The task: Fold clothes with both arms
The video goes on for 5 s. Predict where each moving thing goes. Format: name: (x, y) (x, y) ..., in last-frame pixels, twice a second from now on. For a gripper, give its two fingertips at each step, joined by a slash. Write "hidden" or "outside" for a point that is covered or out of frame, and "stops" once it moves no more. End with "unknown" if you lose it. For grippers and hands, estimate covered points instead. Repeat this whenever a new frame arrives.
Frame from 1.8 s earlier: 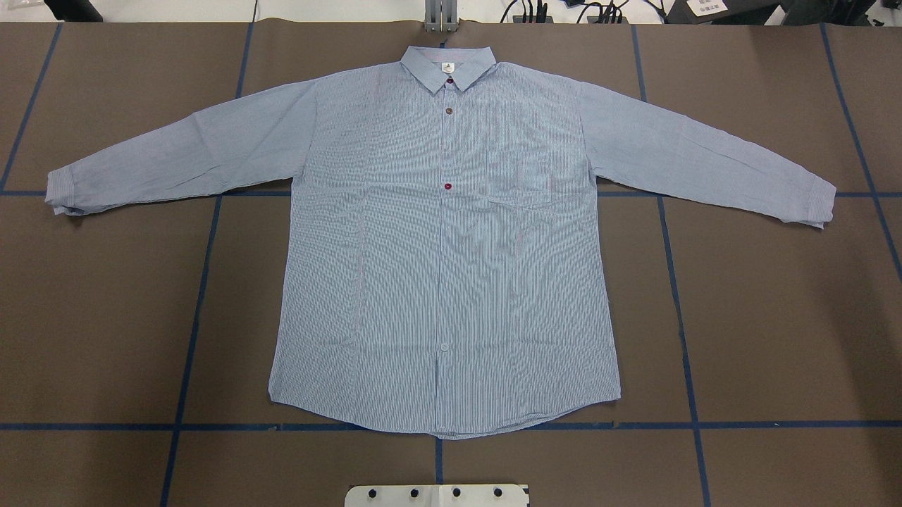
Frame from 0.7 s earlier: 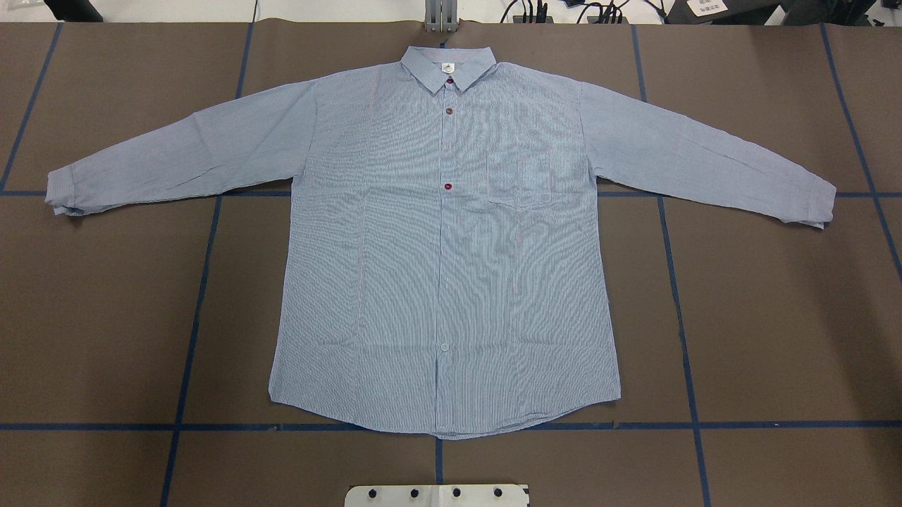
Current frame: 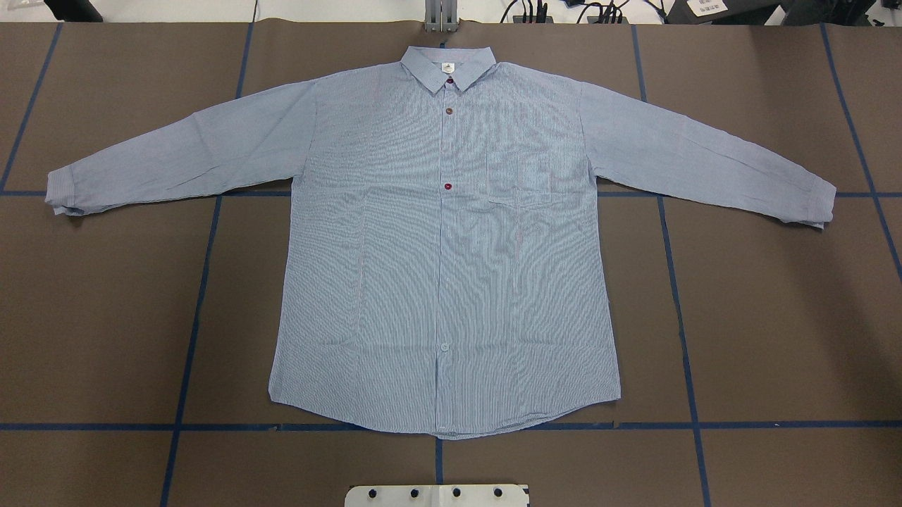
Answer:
robot's right gripper: outside (876, 162)/outside (823, 184)/(868, 180) (828, 206)/(865, 203) (819, 215)/(853, 211) (814, 220)/(846, 216) (811, 214)/(838, 211) (811, 213)/(835, 210) (811, 213)/(831, 211) (817, 211)/(818, 211) (781, 178)/(782, 178)

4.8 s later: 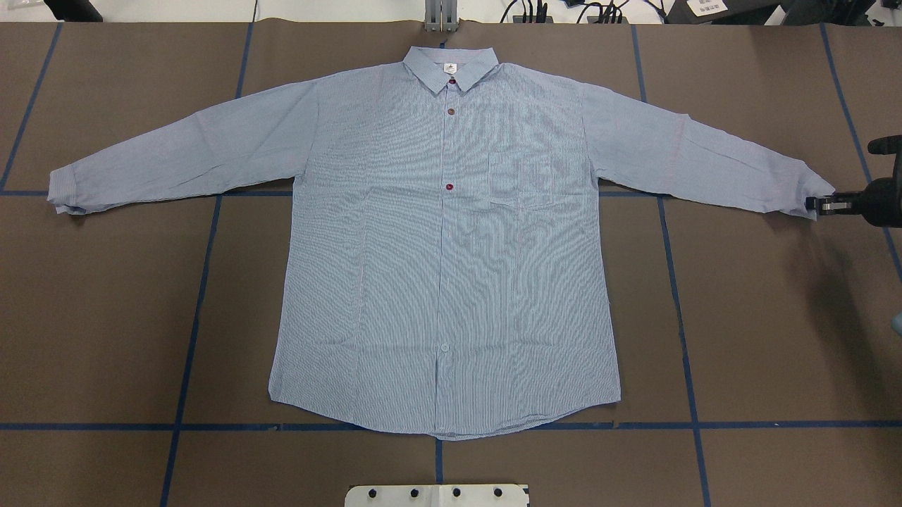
light blue striped shirt: (444, 234) (431, 235) (419, 235) (413, 237) stops
robot's right gripper: (808, 203)/(808, 203) (725, 133)/(726, 133) (565, 89)/(566, 89) (457, 69)/(458, 69) (408, 82)/(408, 82) (382, 120)/(383, 120) (330, 119)/(376, 122) (374, 108)/(424, 115) (404, 131)/(450, 140) (389, 141)/(432, 153) (363, 134)/(396, 144)

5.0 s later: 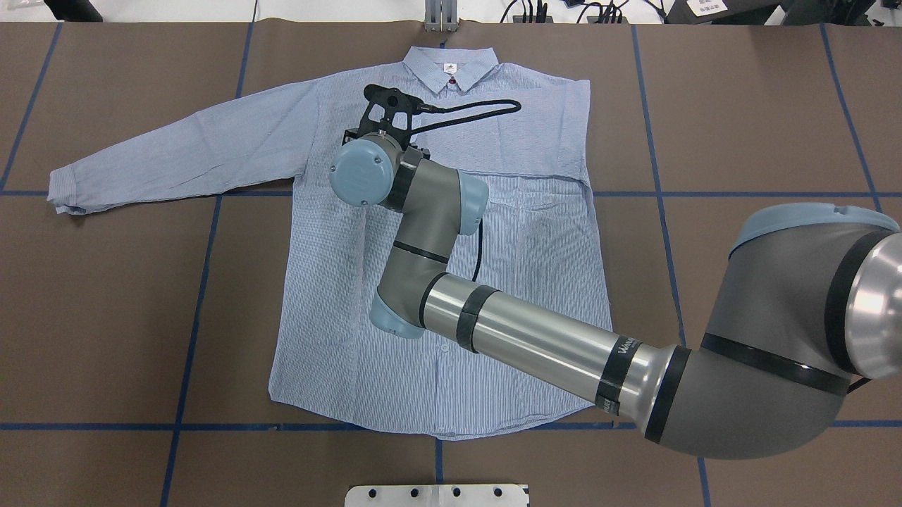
robot's left gripper: outside outside outside outside outside (11, 167)/(53, 164) (37, 194)/(75, 189) (52, 193)/(84, 189) (65, 191)/(82, 189) (95, 180)/(96, 180) (174, 118)/(175, 118)
robot's right gripper: (360, 132)/(393, 143) (322, 116)/(340, 122) (320, 100)/(341, 107) (356, 43)/(402, 52) (494, 20)/(557, 24) (721, 5)/outside (825, 22)/(885, 7) (830, 24)/(890, 8) (830, 24)/(890, 8) (831, 27)/(891, 12) (833, 31)/(893, 17)

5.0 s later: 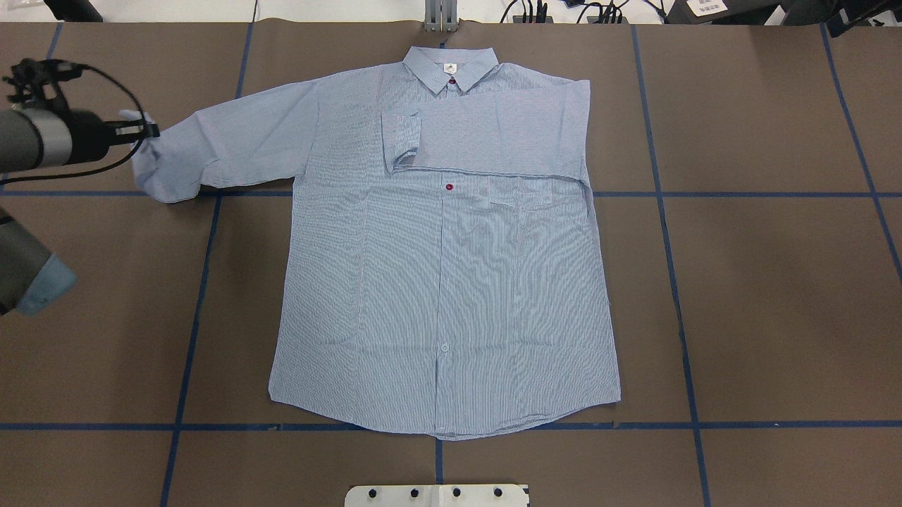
light blue striped shirt: (414, 239) (428, 244) (440, 248) stops
robot's left gripper: (182, 114)/(183, 114) (328, 84)/(329, 83) (442, 77)/(443, 77) (480, 106)/(481, 105) (501, 127)/(504, 126) (521, 151)/(564, 140) (512, 152)/(569, 145) (423, 174)/(483, 176) (293, 217)/(354, 226) (210, 281)/(269, 284) (228, 339)/(280, 333)
robot's right gripper: (833, 32)/(893, 18) (833, 34)/(893, 21) (834, 36)/(893, 23) (834, 38)/(894, 25) (835, 39)/(894, 27) (834, 40)/(894, 27) (789, 49)/(848, 43) (664, 121)/(722, 126) (590, 251)/(648, 258) (595, 331)/(654, 336) (595, 336)/(655, 342)

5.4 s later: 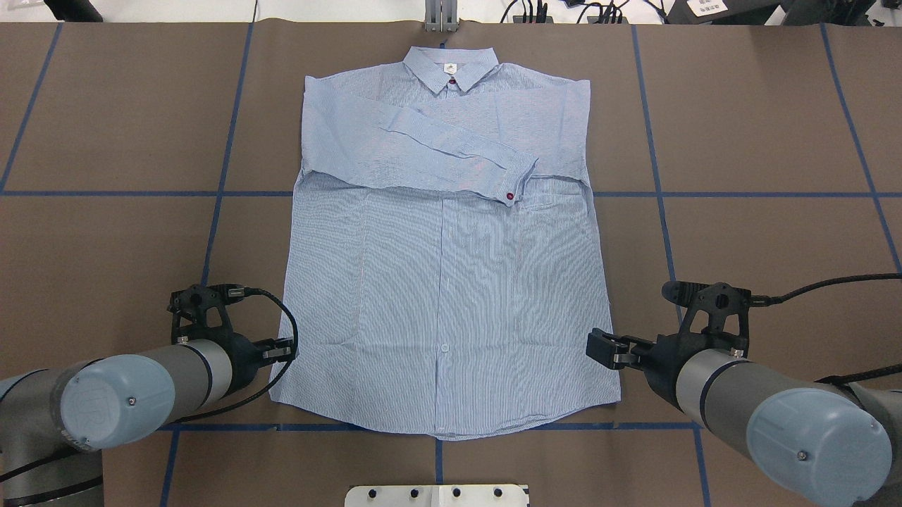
robot's left gripper: (264, 346)/(297, 342) (268, 368)/(289, 367) (265, 381)/(285, 380) (268, 389)/(287, 388) (277, 392)/(283, 392) (279, 391)/(280, 391) (283, 390)/(284, 390) (287, 382)/(288, 382) stops
robot's right gripper: (594, 336)/(654, 341) (592, 339)/(652, 344) (590, 343)/(650, 348) (590, 344)/(650, 348) (590, 344)/(649, 349) (593, 348)/(652, 352) (618, 359)/(673, 365) (620, 369)/(662, 376) (601, 372)/(627, 377) (600, 380)/(626, 384) (601, 392)/(627, 395)

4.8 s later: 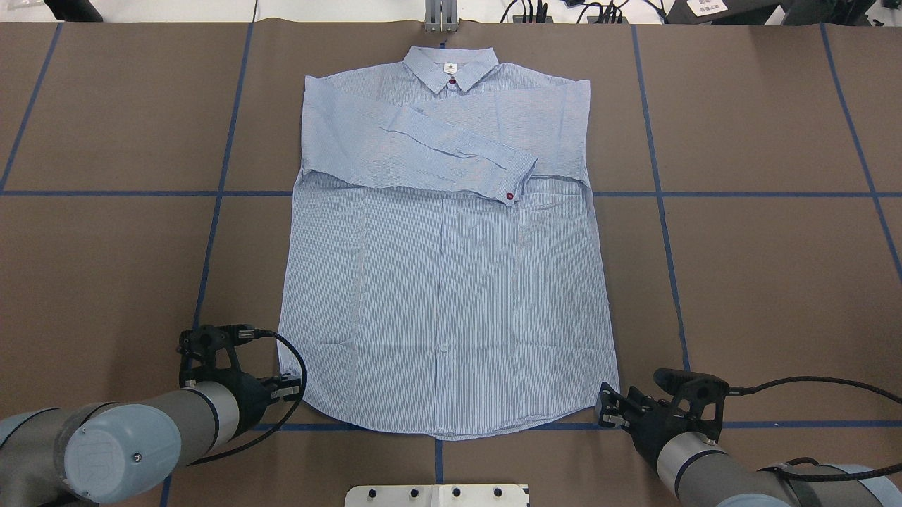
light blue striped shirt: (445, 251) (445, 251) (445, 251) (445, 251) (448, 251) (449, 259) (444, 321) (443, 300) (442, 253) (442, 239) (444, 234)
robot's left gripper: (289, 378)/(290, 378) (289, 378)/(290, 378) (289, 378)/(290, 378) (291, 378)/(291, 378) (294, 379)/(295, 379) (301, 380)/(302, 380) (237, 426)/(238, 426) (272, 347)/(273, 346) (277, 213)/(278, 213) (284, 158)/(284, 158) (303, 149)/(304, 149)
robot's right gripper: (602, 387)/(628, 390) (602, 395)/(624, 397) (607, 395)/(621, 397) (608, 397)/(616, 398) (611, 396)/(613, 396) (617, 389)/(618, 389) (668, 393)/(670, 393) (636, 322)/(637, 322) (613, 229)/(615, 229) (596, 165)/(598, 165) (570, 153)/(571, 153)

